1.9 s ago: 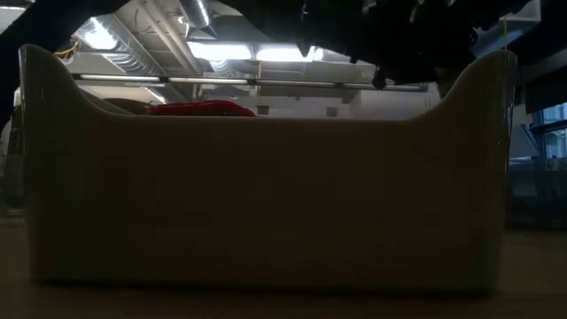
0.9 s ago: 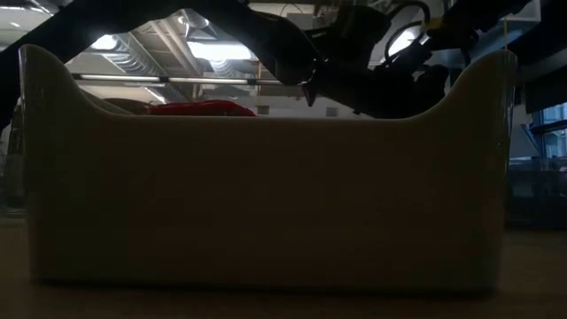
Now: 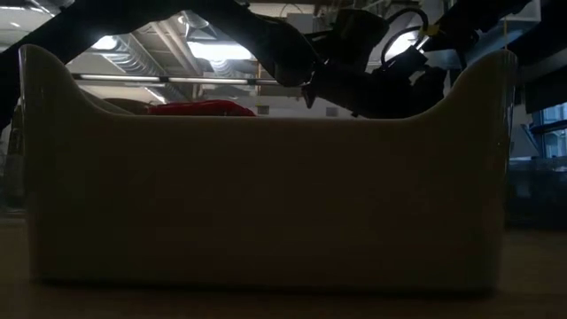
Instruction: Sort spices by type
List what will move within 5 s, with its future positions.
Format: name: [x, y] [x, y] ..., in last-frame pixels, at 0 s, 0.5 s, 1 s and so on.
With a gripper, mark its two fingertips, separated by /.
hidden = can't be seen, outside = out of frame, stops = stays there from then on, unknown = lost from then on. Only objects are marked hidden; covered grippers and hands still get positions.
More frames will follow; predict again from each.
robot's left gripper: [448, 145]/[469, 139] [446, 127]/[467, 120] [412, 62]/[429, 51] [335, 88]/[347, 81] [290, 119]/[302, 114] [273, 127]/[286, 121] [221, 130]/[235, 132] [184, 130]/[199, 137] [158, 111]/[172, 120] [133, 127]/[144, 139] [115, 138]/[125, 151]
robot's right gripper: [427, 34]/[423, 49] [429, 36]/[425, 51] [428, 36]/[424, 51] [393, 51]/[392, 62] [354, 97]/[356, 100] [340, 126]/[343, 127] [337, 128]/[340, 129] [335, 126]/[340, 128] [337, 127]/[340, 129] stops

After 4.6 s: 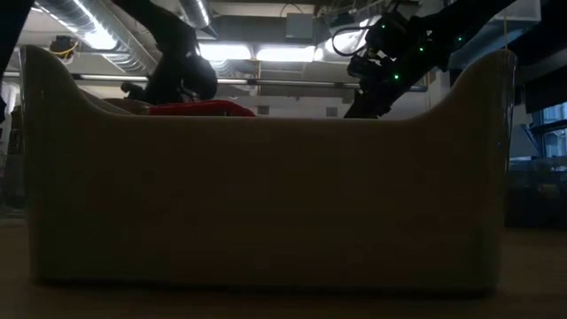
robot's left gripper: [129, 130]/[139, 142] [113, 140]/[123, 154] [105, 153]/[115, 167] [110, 154]/[119, 168] [131, 151]/[140, 163] [138, 149]/[150, 157] [134, 158]/[146, 165] [141, 151]/[153, 158] [147, 152]/[158, 158] [131, 163]/[123, 169] [144, 179]/[129, 186]

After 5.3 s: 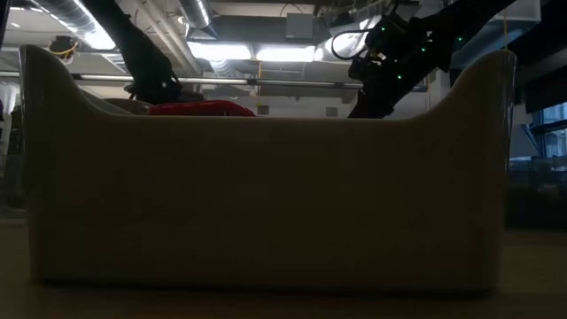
robot's left gripper: [147, 190]/[132, 197] [147, 196]/[144, 199] [150, 197]/[149, 198] [183, 166]/[183, 168] [137, 153]/[153, 159] [120, 176]/[137, 181] [133, 182]/[149, 186] [168, 175]/[176, 178] [163, 158]/[180, 159] [141, 181]/[159, 183] [163, 177]/[173, 181]

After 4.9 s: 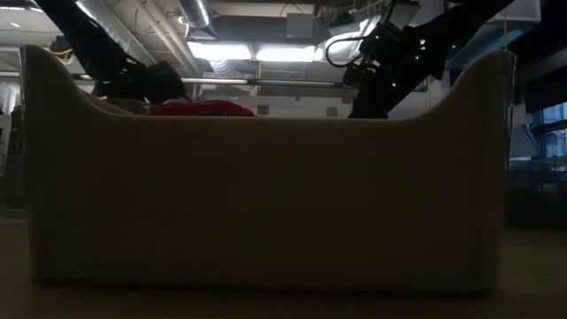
white-labelled jar of reddish spice: hidden hidden hidden hidden hidden hidden [267, 68] [282, 42] [286, 36] [287, 47] [289, 71]
robot's left gripper: [159, 179]/[171, 183] [179, 159]/[186, 163] [184, 173]/[184, 178] [180, 192]/[174, 198] [183, 197]/[179, 201] [232, 125]/[233, 126] [279, 63]/[282, 59] [292, 28]/[295, 20] [295, 24]/[298, 15] [294, 24]/[298, 15] [274, 59]/[280, 48]
robot's right gripper: [334, 137]/[336, 139] [334, 136]/[336, 139] [335, 137]/[336, 140] [337, 139]/[338, 142] [335, 138]/[337, 140] [326, 125]/[327, 129] [298, 89]/[295, 106] [278, 61]/[279, 75] [274, 43]/[276, 53] [274, 46]/[276, 53] [279, 78]/[282, 81]

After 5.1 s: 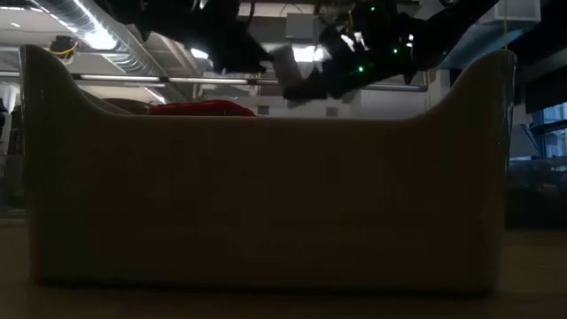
white-labelled jar of reddish spice: [289, 76] [299, 106] hidden hidden hidden hidden hidden hidden hidden hidden hidden
robot's left gripper: [267, 69]/[273, 60] [255, 93]/[261, 86] [238, 118]/[242, 113] [239, 113]/[244, 109] [241, 112]/[245, 107] [242, 109]/[247, 105] [253, 100]/[260, 92] [285, 127]/[294, 123] [308, 162]/[314, 162] [306, 200]/[310, 204] [307, 185]/[309, 187]
robot's right gripper: [282, 92]/[286, 93] [299, 126]/[299, 123] [305, 175]/[303, 171] [314, 207]/[310, 202] [315, 210]/[311, 205] [320, 192]/[316, 189] [343, 156]/[336, 160] [371, 131]/[368, 131] [380, 129]/[379, 130] [378, 134]/[378, 135] [373, 132]/[374, 133]

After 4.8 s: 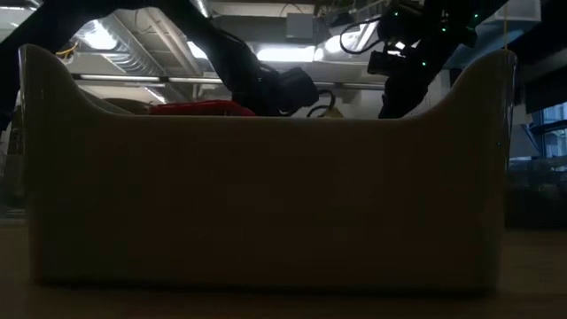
clear spice jar with white label: hidden [293, 122] [291, 81] [289, 66] [299, 63] [327, 65] [355, 66] [424, 61] [466, 58] hidden hidden
robot's left gripper: [309, 200]/[311, 202] [298, 138]/[300, 138] [292, 81]/[295, 76] [297, 63]/[300, 57] [297, 60]/[301, 53] [292, 65]/[297, 53] [272, 84]/[276, 72] [272, 85]/[276, 73] [272, 85]/[276, 72] [272, 85]/[277, 71] [274, 79]/[280, 63]
robot's right gripper: [372, 132]/[373, 133] [369, 127]/[367, 133] [322, 71]/[317, 86] [299, 23]/[294, 43] [291, 31]/[288, 42] [295, 32]/[292, 42] [344, 42]/[339, 54] [411, 33]/[401, 51] [456, 40]/[440, 62] [459, 112]/[447, 124] [463, 143]/[449, 152]

